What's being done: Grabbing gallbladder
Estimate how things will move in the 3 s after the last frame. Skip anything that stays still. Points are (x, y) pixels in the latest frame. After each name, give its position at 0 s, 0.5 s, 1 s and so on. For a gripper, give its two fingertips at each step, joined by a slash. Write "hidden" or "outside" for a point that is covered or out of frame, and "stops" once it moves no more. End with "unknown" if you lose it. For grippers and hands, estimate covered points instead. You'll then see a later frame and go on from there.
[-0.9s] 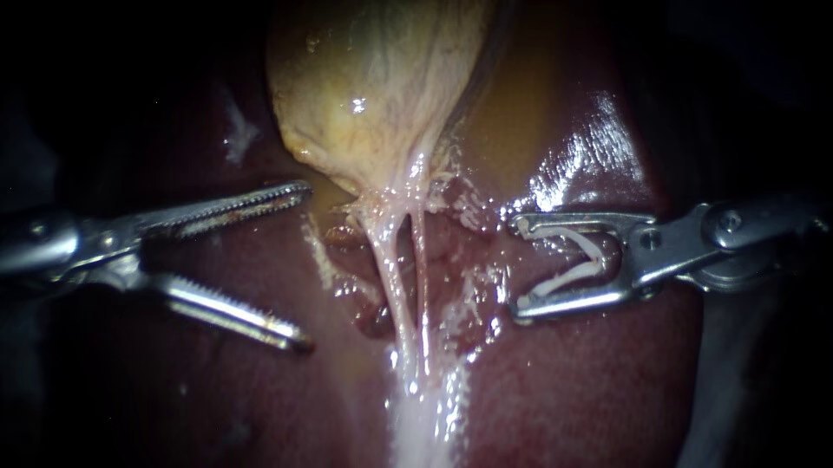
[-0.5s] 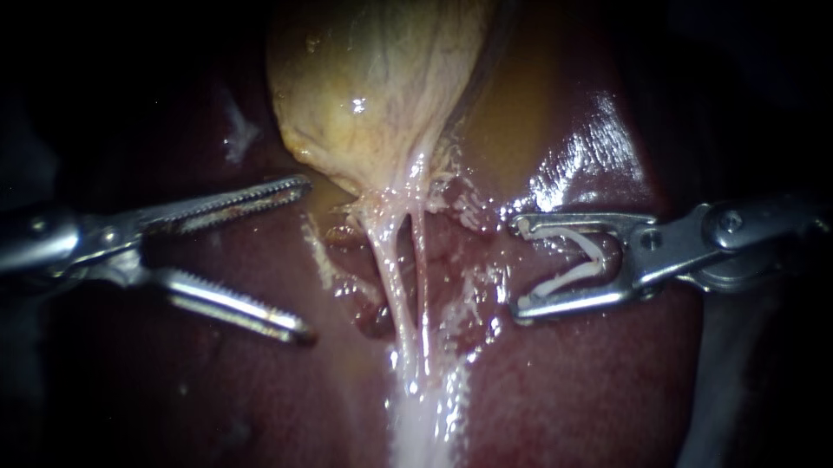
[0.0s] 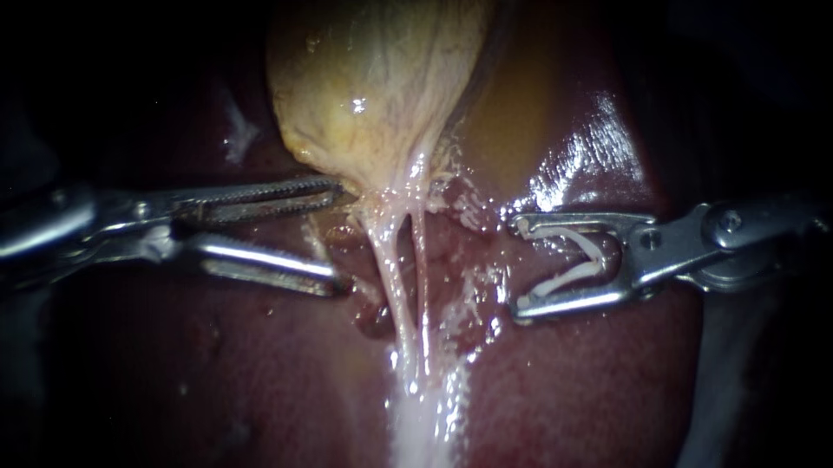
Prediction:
left gripper: (342, 189)/(349, 286) (355, 182)/(366, 248) (366, 180)/(381, 218) (371, 179)/(378, 192) (370, 191)/(374, 198) (362, 211)/(364, 217) (342, 200)/(345, 207)

